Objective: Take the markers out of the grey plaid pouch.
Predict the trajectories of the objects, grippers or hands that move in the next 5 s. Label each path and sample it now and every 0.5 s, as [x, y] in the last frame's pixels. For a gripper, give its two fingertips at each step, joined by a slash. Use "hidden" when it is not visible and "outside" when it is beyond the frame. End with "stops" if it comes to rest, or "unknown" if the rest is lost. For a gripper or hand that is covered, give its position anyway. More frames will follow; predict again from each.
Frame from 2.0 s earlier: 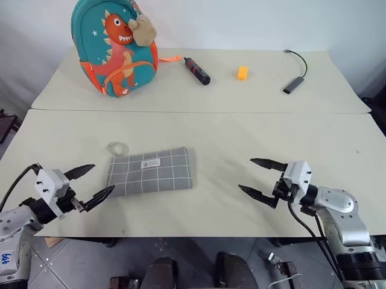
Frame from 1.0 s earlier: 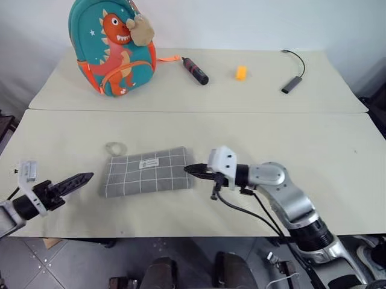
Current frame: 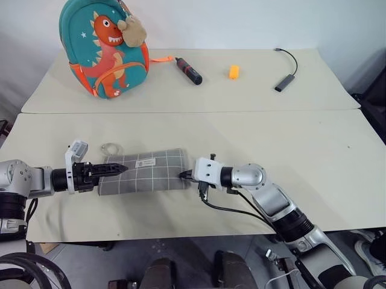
grey plaid pouch: [144, 172] [146, 172] [180, 148] [218, 160] [235, 175] [236, 181] [236, 179] [228, 169] [224, 166] [221, 163] [215, 163]
left gripper: [128, 168]/[121, 172] [128, 174]/[124, 176] [162, 158]/[159, 160] [193, 167]/[191, 171] [206, 176]/[204, 182] [205, 181]/[203, 188] [204, 180]/[203, 187] [204, 174]/[209, 178] [202, 173]/[206, 176] [200, 172]/[204, 173] [192, 171]/[195, 172]
right gripper: [179, 175]/[180, 176] [184, 181]/[185, 183] [261, 169]/[259, 181] [268, 149]/[269, 158] [219, 168]/[218, 178] [209, 162]/[206, 172] [201, 163]/[202, 164] [215, 135]/[215, 137] [217, 139]/[217, 141] [220, 142]/[218, 145] [242, 139]/[239, 141]

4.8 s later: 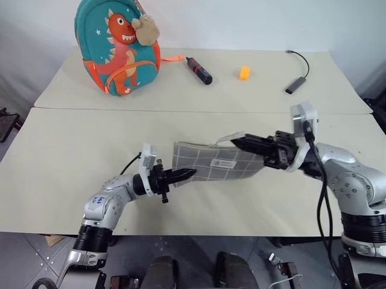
grey plaid pouch: [217, 163] [213, 163] [208, 163] [222, 165] [239, 172] [242, 174] [240, 184] [240, 184] [237, 179] [234, 179] [234, 181]
left gripper: [194, 170]/[197, 171] [188, 172]/[191, 173] [182, 173]/[185, 174] [194, 174]/[197, 175] [207, 176]/[211, 178] [209, 176]/[213, 179] [209, 184]/[213, 187] [208, 187]/[212, 192] [205, 185]/[207, 192] [203, 183]/[205, 192] [203, 183]/[204, 192]
right gripper: [233, 138]/[230, 141] [256, 139]/[254, 142] [279, 140]/[277, 143] [315, 167]/[310, 178] [283, 163]/[282, 167] [241, 165]/[241, 168] [222, 181]/[222, 184] [216, 185]/[216, 189] [216, 180]/[216, 188] stops

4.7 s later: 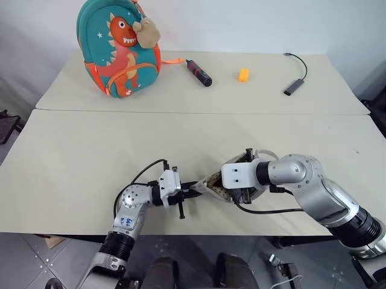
green highlighter: hidden hidden hidden hidden hidden [232, 178] [245, 165] [309, 142] [330, 186] [328, 190] [328, 190]
right gripper: [217, 176]/[218, 190] [217, 180]/[218, 190] [216, 183]/[217, 190] [216, 182]/[217, 190] [218, 176]/[219, 186] [222, 175]/[224, 181] [237, 158]/[236, 167] [303, 132]/[297, 136] [330, 168]/[321, 176] [340, 148]/[324, 165] [266, 163]/[263, 168]

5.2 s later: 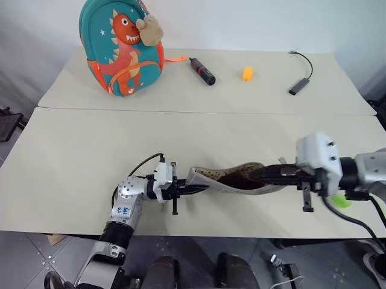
grey plaid pouch: [236, 179] [233, 180] [230, 181] [227, 180] [229, 179] [230, 179] [232, 181] [234, 185] [224, 181] [140, 165] [90, 156]
green highlighter: [327, 190] hidden hidden hidden hidden hidden [325, 189] [328, 191] [324, 187] [322, 186] [321, 185]
black marker with red cap: [239, 185] hidden hidden hidden hidden [238, 179] [265, 175] [312, 183] [317, 193] [315, 192] [313, 191]
left gripper: [206, 184]/[210, 187] [203, 184]/[206, 189] [201, 185]/[203, 191] [198, 185]/[201, 192] [199, 185]/[202, 191] [200, 185]/[203, 191] [201, 187]/[204, 192] [201, 190]/[204, 194] [194, 191]/[197, 193] [124, 177]/[127, 176] [82, 168]/[84, 166]
right gripper: [249, 173]/[249, 176] [237, 175]/[238, 180] [226, 177]/[227, 185] [217, 178]/[218, 188] [224, 175]/[224, 185] [230, 172]/[229, 182] [261, 166]/[258, 175] [309, 173]/[303, 180] [317, 175]/[300, 193] [276, 182]/[268, 213] [252, 187]/[249, 225]

